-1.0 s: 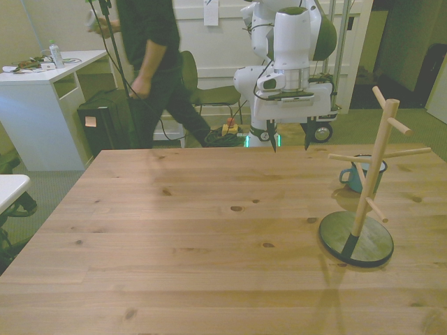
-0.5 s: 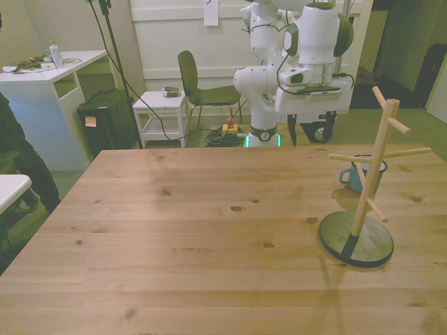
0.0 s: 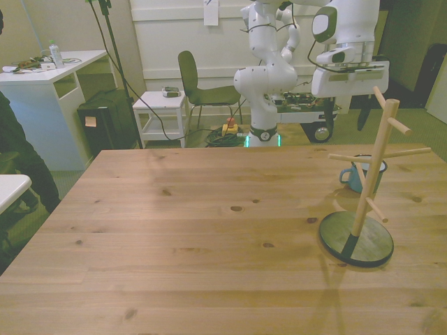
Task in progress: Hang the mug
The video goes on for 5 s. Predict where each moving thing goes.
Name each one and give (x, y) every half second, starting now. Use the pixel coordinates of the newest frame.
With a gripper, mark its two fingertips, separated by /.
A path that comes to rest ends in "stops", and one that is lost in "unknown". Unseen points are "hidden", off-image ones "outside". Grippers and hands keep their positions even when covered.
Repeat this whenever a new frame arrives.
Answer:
blue enamel mug: (364, 174) (364, 174) (364, 174) (364, 174) (361, 174) (356, 172) (358, 162) (359, 151) (374, 153) (381, 156) (379, 156)
robot gripper: (330, 131)/(359, 131) (351, 151)/(381, 149) (364, 163)/(395, 161) (362, 170)/(391, 169) (365, 173)/(381, 172) (370, 171)/(374, 171) (371, 161)/(375, 161) (372, 150)/(376, 151) (390, 152)/(394, 154) (398, 156)/(402, 157) (395, 157)/(399, 158)

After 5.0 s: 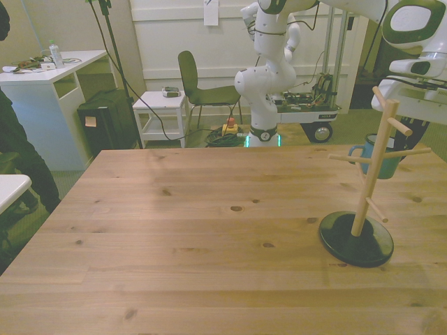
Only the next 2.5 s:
blue enamel mug: (379, 156) (377, 157) (378, 161) (377, 163) (377, 165) (377, 167)
robot gripper: (395, 157)/(399, 158) (395, 158)/(398, 159) (396, 162)/(400, 163) (396, 165)/(400, 166) (396, 168)/(400, 169) (397, 171)/(400, 173)

